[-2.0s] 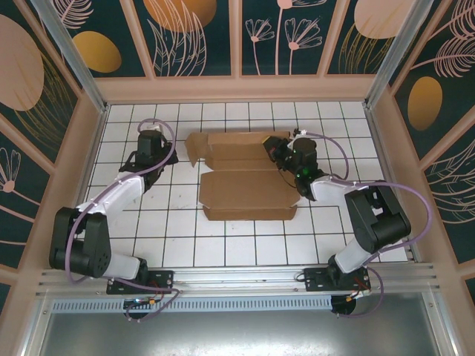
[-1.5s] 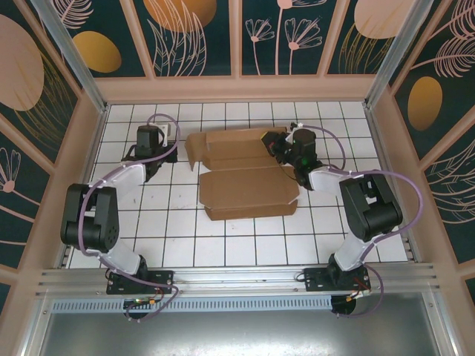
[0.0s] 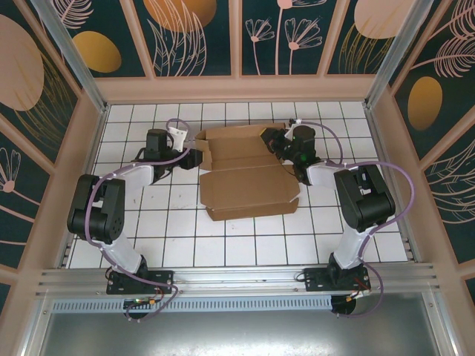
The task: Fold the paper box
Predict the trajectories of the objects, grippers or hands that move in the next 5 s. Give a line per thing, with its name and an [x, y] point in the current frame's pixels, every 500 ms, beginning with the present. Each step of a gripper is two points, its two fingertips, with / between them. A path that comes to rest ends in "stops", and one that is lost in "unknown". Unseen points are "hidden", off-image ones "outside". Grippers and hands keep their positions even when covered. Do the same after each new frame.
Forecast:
brown cardboard box: [248, 171] [247, 171] [245, 171] [243, 172] [240, 175] [236, 178] stops
robot's left gripper: [193, 152]/[202, 154] [197, 148]/[208, 153] [197, 147]/[209, 152] [196, 146]/[208, 152] [193, 141]/[204, 145] [193, 142]/[199, 144] [194, 141]/[200, 142] [192, 155]/[202, 155] [199, 152]/[200, 152] [199, 152]/[199, 152] [192, 161]/[203, 160]
robot's right gripper: [260, 133]/[261, 134] [259, 134]/[260, 135] [258, 135]/[258, 135] [256, 134]/[257, 135] [252, 137]/[252, 138] [252, 140]/[253, 141] [252, 140]/[252, 140] [255, 141]/[255, 141] [254, 141]/[254, 141] [253, 143]/[253, 143] [253, 144]/[254, 145]

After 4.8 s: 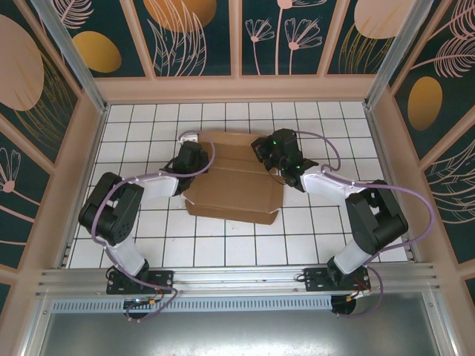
brown cardboard box: [235, 178] [235, 177] [236, 178] [238, 178] [238, 177] [238, 177] [238, 177] [236, 165] [244, 167] [244, 172] [237, 174]
robot's left gripper: [193, 156]/[203, 155] [189, 162]/[200, 161] [183, 137]/[194, 135] [194, 142]/[200, 140] [184, 135]/[195, 132] [173, 137]/[184, 134] [168, 144]/[178, 142] [168, 144]/[178, 142] [152, 140]/[165, 137] [154, 141]/[167, 138] [159, 143]/[172, 140]
robot's right gripper: [253, 145]/[253, 145] [252, 144]/[253, 145] [251, 145]/[252, 146] [251, 143]/[252, 144] [247, 144]/[259, 152] [234, 145]/[251, 133] [230, 151]/[237, 135] [239, 120]/[241, 117] [262, 146]/[268, 145] [238, 177]/[251, 174] [213, 164]/[223, 157]

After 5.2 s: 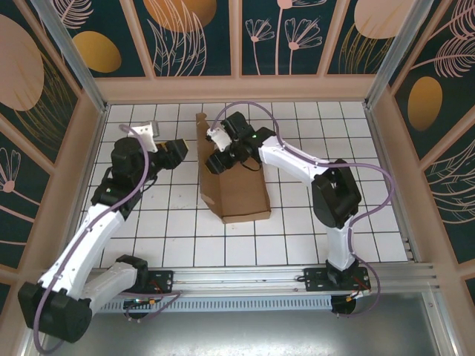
brown cardboard box: [233, 173] [230, 173] [229, 174] [230, 171] [238, 167] [259, 179] [260, 185] [260, 185] [243, 165] [236, 152] [236, 149]
robot's left gripper: [172, 143]/[184, 141] [188, 153]/[200, 152] [187, 155]/[198, 153] [188, 156]/[198, 154] [184, 148]/[197, 147] [155, 141]/[170, 137] [172, 159]/[187, 156] [178, 160]/[192, 158] [171, 159]/[186, 156] [169, 165]/[185, 160] [171, 172]/[187, 167]
robot's right gripper: [210, 167]/[219, 160] [206, 169]/[215, 161] [228, 159]/[238, 147] [229, 154]/[236, 141] [238, 151]/[240, 148] [261, 168]/[263, 167] [254, 168]/[262, 166] [255, 159]/[268, 150] [267, 153]/[274, 151] [276, 168]/[283, 168] [272, 164]/[279, 164]

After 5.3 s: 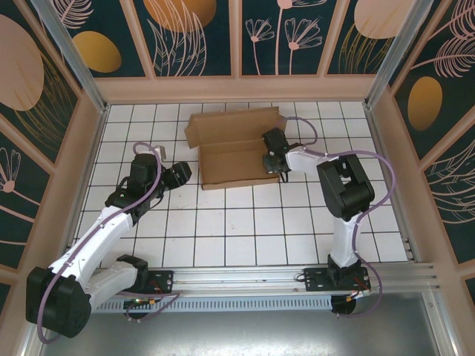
brown cardboard box: [236, 148] [237, 149] [237, 151] [238, 151] [239, 153] [239, 154] [235, 150] [232, 150] [236, 157] [236, 165] [235, 170]
robot's left gripper: [171, 173]/[187, 167] [168, 170]/[185, 164] [170, 154]/[187, 157] [176, 132]/[192, 138] [181, 131]/[191, 138] [185, 129]/[192, 134] [190, 129]/[191, 130] [192, 130]/[192, 130] [197, 140]/[197, 140] [197, 151]/[198, 151] [195, 159]/[196, 159]
robot's right gripper: [274, 165]/[276, 165] [272, 167]/[285, 166] [271, 138]/[285, 137] [277, 131]/[288, 128] [281, 135]/[289, 129] [281, 133]/[286, 129] [277, 128]/[277, 128] [268, 126]/[268, 126] [272, 135]/[272, 135] [274, 145]/[274, 145] [273, 150]/[273, 150]

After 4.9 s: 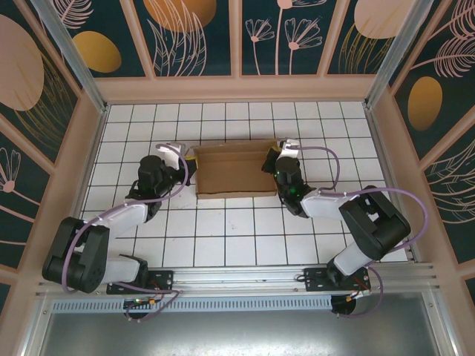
robot's left gripper: [196, 159]/[196, 159] [194, 167]/[194, 167] [193, 174]/[193, 174] [197, 178]/[197, 178] [186, 180]/[194, 180] [169, 165]/[180, 163] [184, 163]/[200, 159] [191, 175]/[202, 170] [185, 170]/[198, 166] [186, 174]/[200, 171] [199, 165]/[211, 164]
robot's right gripper: [273, 149]/[274, 149] [268, 163]/[273, 164] [268, 176]/[280, 175] [286, 174]/[294, 172] [271, 148]/[273, 148] [274, 159]/[277, 158] [275, 165]/[290, 165] [273, 171]/[281, 172] [276, 170]/[289, 172] [270, 186]/[285, 185] [257, 199]/[268, 189]

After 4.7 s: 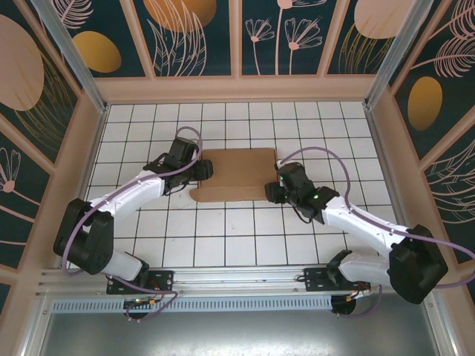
robot's left gripper: [195, 169]/[208, 168] [205, 161]/[217, 161] [212, 163]/[223, 163] [213, 160]/[223, 160] [196, 150]/[213, 149] [192, 171]/[205, 168] [201, 163]/[205, 162] [200, 162]/[201, 162] [199, 162]/[200, 162] [181, 148]/[191, 146] [212, 174]/[222, 190]
robot's right gripper: [269, 188]/[283, 185] [250, 202]/[260, 186] [241, 190]/[244, 174] [242, 185]/[244, 176] [264, 156]/[277, 149] [279, 153]/[293, 155] [275, 156]/[288, 161] [278, 158]/[289, 165] [271, 164]/[280, 171] [271, 164]/[276, 171] [273, 171]/[276, 179]

